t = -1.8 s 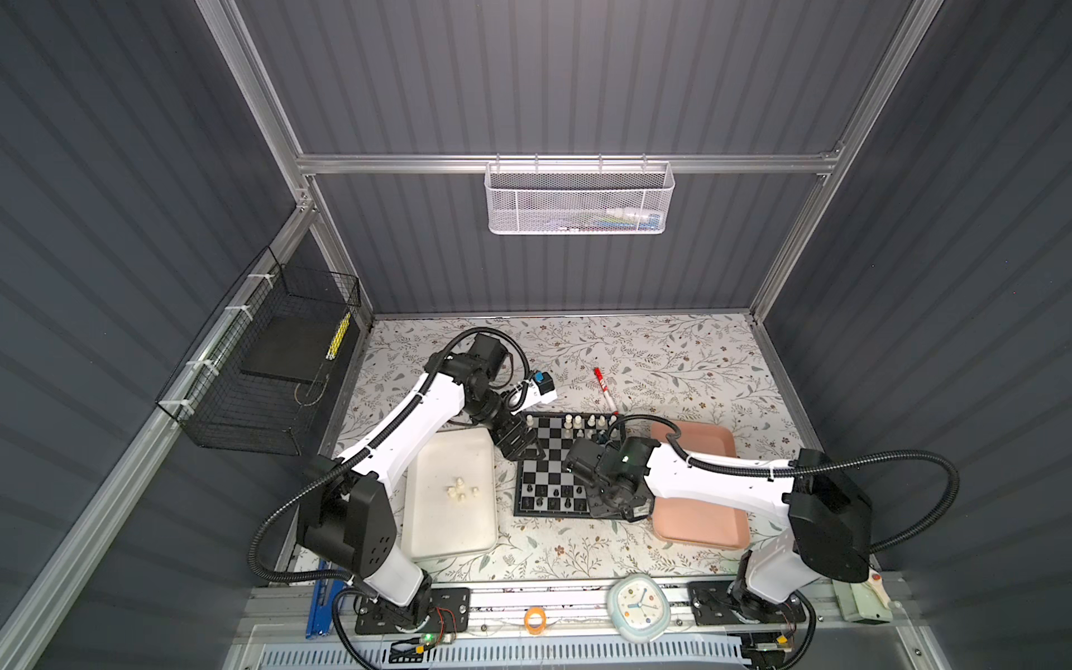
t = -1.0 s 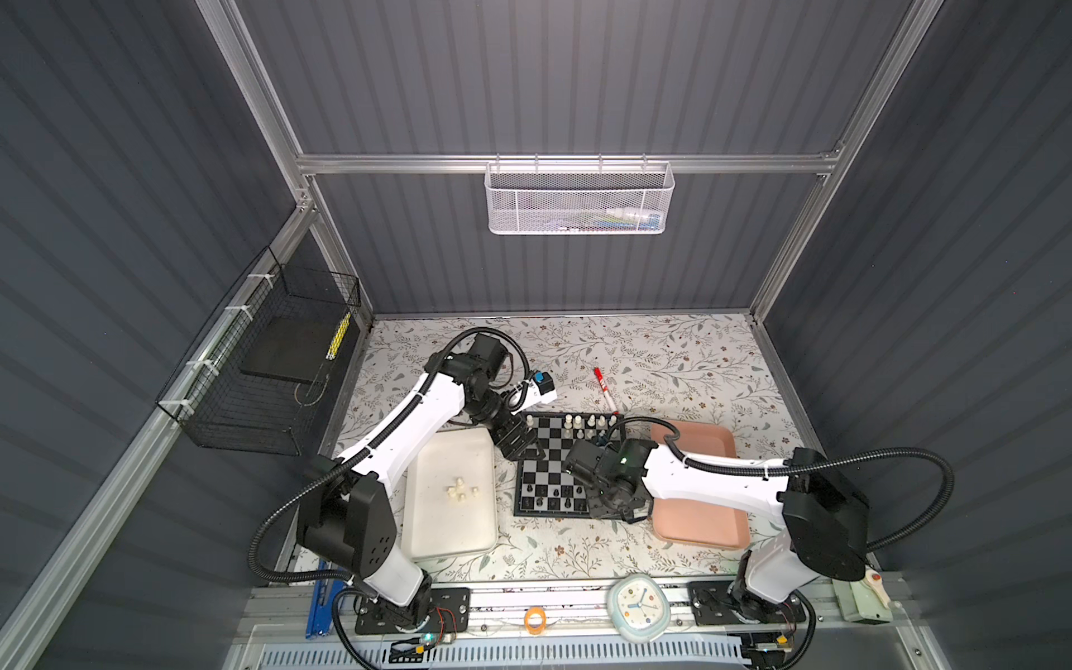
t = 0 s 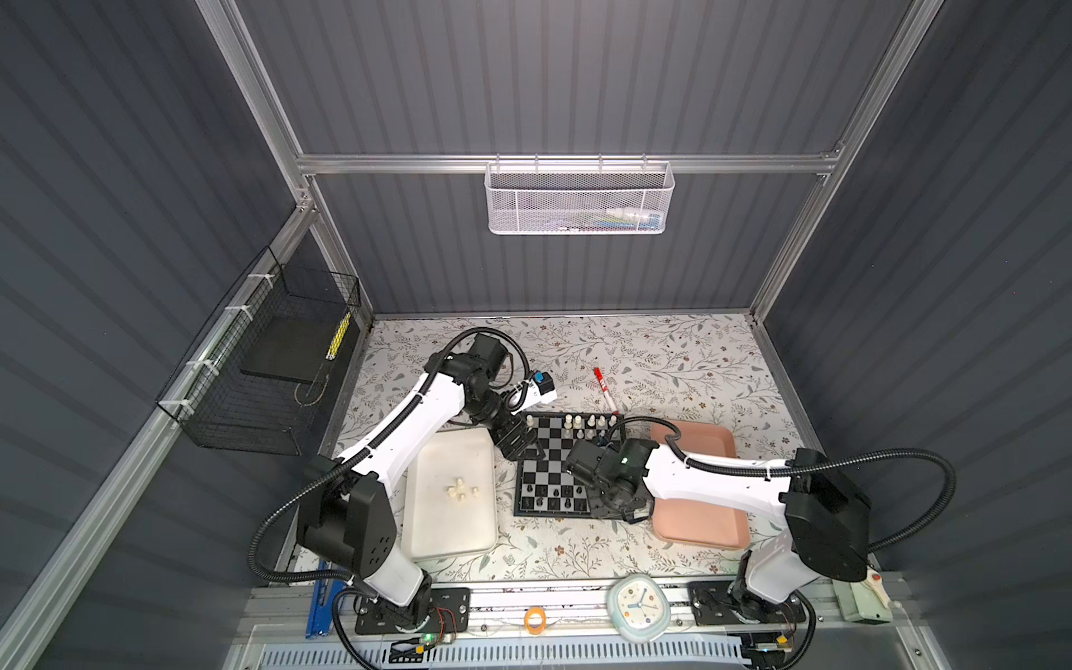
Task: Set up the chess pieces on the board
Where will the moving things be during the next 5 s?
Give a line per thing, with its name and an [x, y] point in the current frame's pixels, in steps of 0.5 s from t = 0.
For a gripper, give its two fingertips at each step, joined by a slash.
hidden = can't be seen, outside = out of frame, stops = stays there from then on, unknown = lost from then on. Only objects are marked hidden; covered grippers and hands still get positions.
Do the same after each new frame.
robot's left gripper: [526, 428]/[542, 457] [519, 417]/[538, 448] [470, 411]/[496, 440] [438, 438]/[468, 464] [433, 456]/[456, 475] [436, 472]/[453, 488] [440, 480]/[453, 493] stops
robot's right gripper: [603, 504]/[612, 502] [599, 492]/[608, 490] [601, 450]/[610, 448] [600, 430]/[608, 429] [609, 426]/[616, 425] stops

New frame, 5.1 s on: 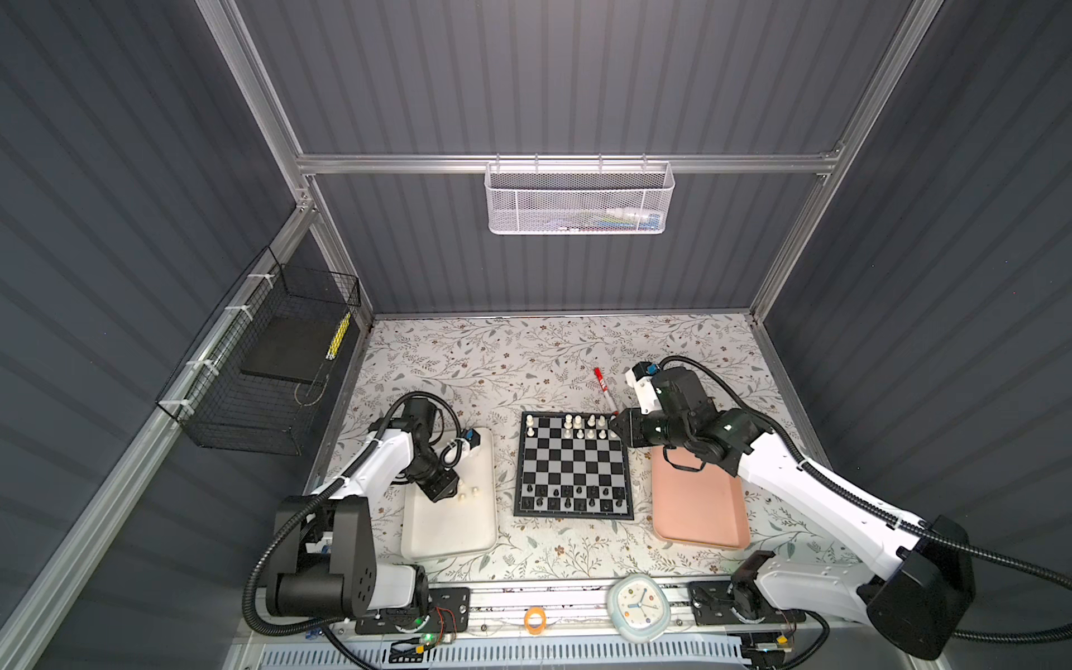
robot's left gripper: [446, 486]/[453, 494] [446, 489]/[452, 495] [448, 491]/[449, 493] [441, 491]/[442, 493] [451, 452]/[453, 454] [500, 419]/[501, 422] [537, 405]/[538, 408] [541, 407]/[542, 410] [542, 410]/[543, 412] [540, 419]/[541, 422] [541, 418]/[542, 421]
robot's right gripper: [610, 425]/[617, 425] [609, 424]/[617, 424] [610, 426]/[617, 426] [608, 425]/[615, 425] [606, 427]/[613, 426] [610, 430]/[617, 429] [624, 433]/[632, 432] [628, 438]/[636, 437] stops

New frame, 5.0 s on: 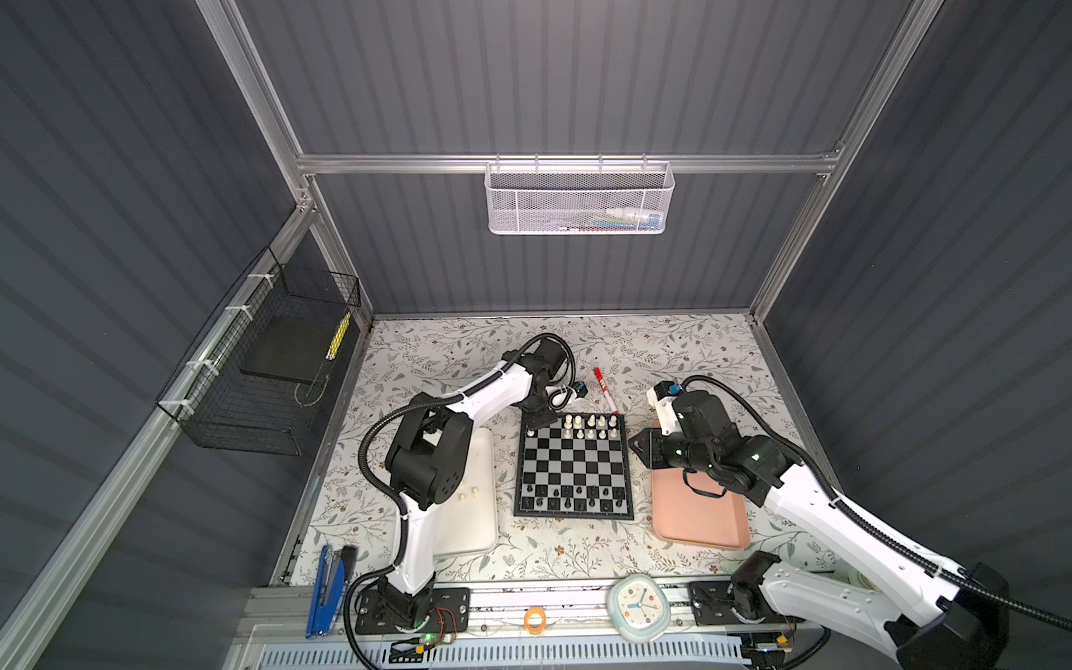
robot's left gripper: [541, 418]/[542, 421] [543, 418]/[543, 421] [542, 416]/[544, 423] [540, 415]/[545, 426] [538, 415]/[544, 430] [539, 404]/[546, 422] [531, 396]/[539, 417] [473, 417]/[487, 437] [453, 449]/[467, 464] [453, 461]/[465, 475] [452, 470]/[464, 482]
robot's right gripper: [629, 443]/[637, 442] [629, 443]/[637, 443] [629, 444]/[637, 444] [629, 444]/[637, 444] [629, 444]/[637, 444] [628, 445]/[636, 445] [621, 450]/[628, 449] [602, 455]/[608, 453] [592, 457]/[598, 455] [581, 462]/[587, 460] [577, 463]/[583, 461]

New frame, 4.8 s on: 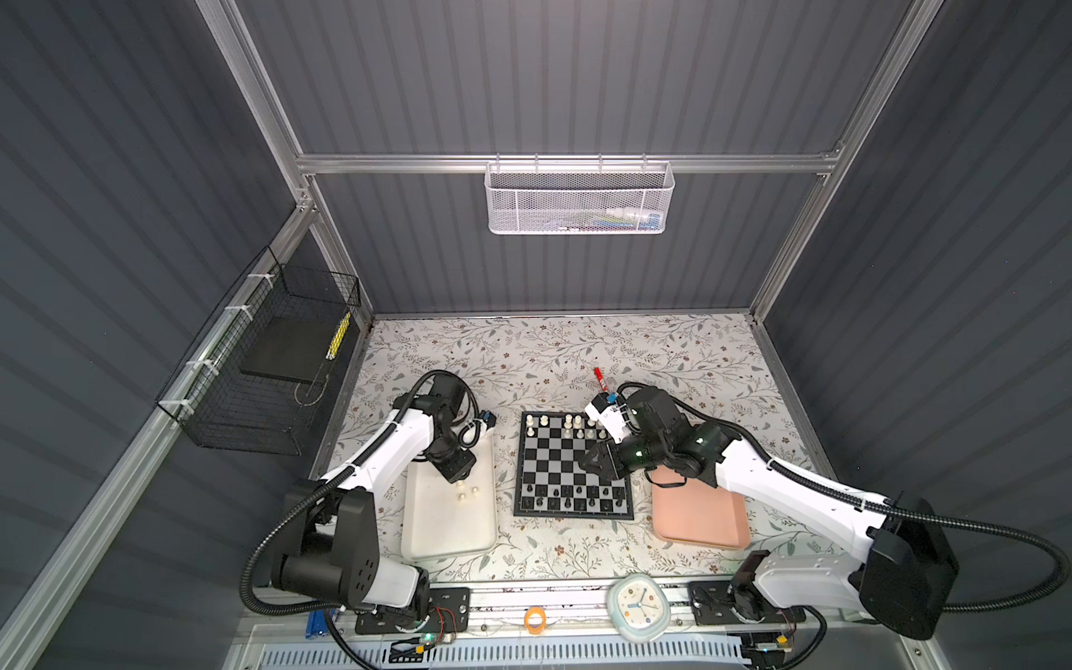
robot's left gripper: [452, 464]/[465, 477] [454, 470]/[464, 482] [455, 474]/[464, 484] [455, 478]/[463, 488] [456, 479]/[463, 487] [457, 479]/[463, 485] [458, 481]/[461, 484] [458, 481]/[461, 484] [460, 469]/[462, 472] [464, 451]/[467, 454] [478, 433]/[481, 436]

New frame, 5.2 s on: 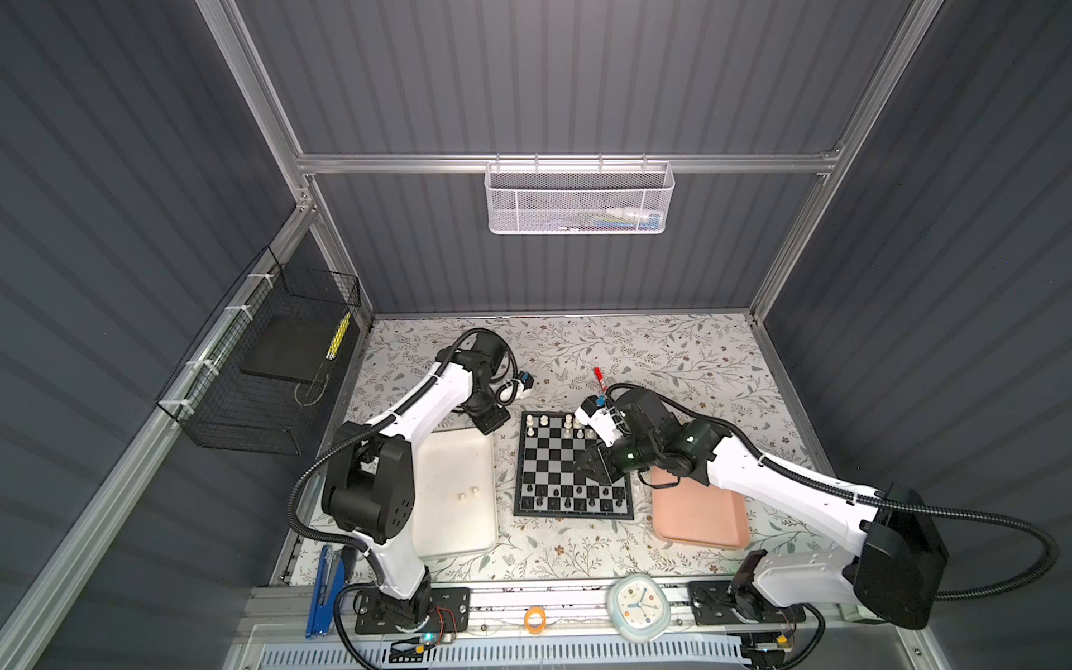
robot's left gripper: [493, 424]/[496, 427] [518, 410]/[520, 413] [542, 410]/[543, 414] [549, 409]/[551, 412] [554, 413]/[556, 416] stops

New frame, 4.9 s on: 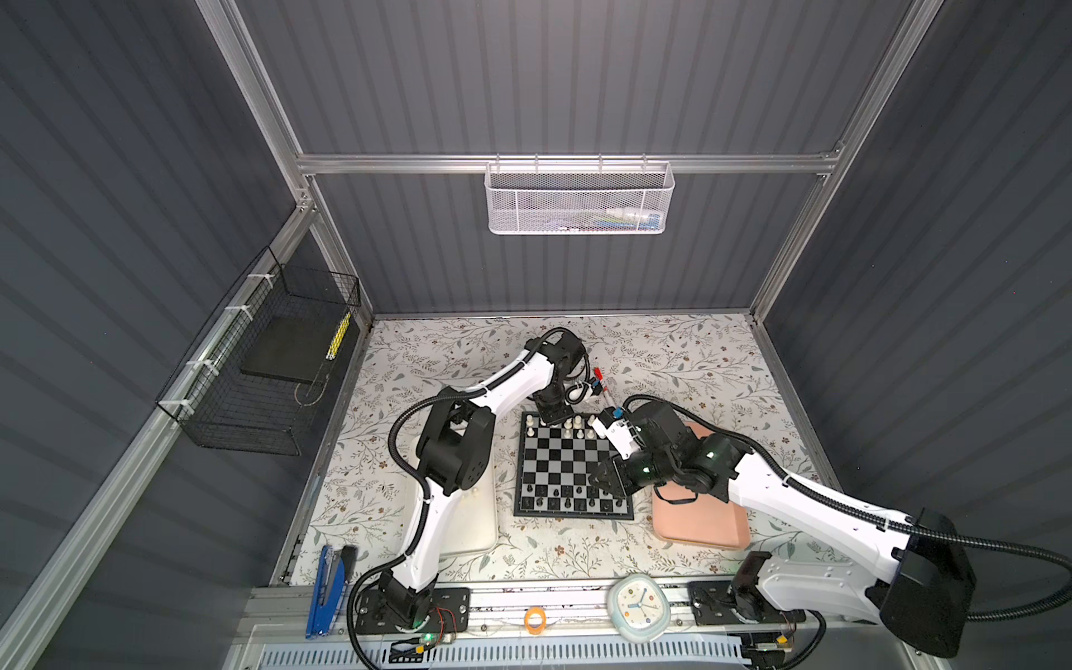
robot's left gripper: [554, 419]/[556, 424] [553, 417]/[557, 426] [553, 416]/[557, 427] [553, 415]/[558, 426] [552, 414]/[557, 426] [551, 407]/[556, 419] [525, 411]/[532, 424] [467, 439]/[478, 452] [464, 453]/[476, 467] stops
robot's right gripper: [590, 482]/[596, 479] [590, 482]/[596, 479] [590, 483]/[596, 479] [592, 479]/[598, 476] [596, 479]/[603, 475] [597, 481]/[603, 477] [592, 482]/[597, 478] [575, 486]/[580, 482] [568, 487]/[573, 483] stops

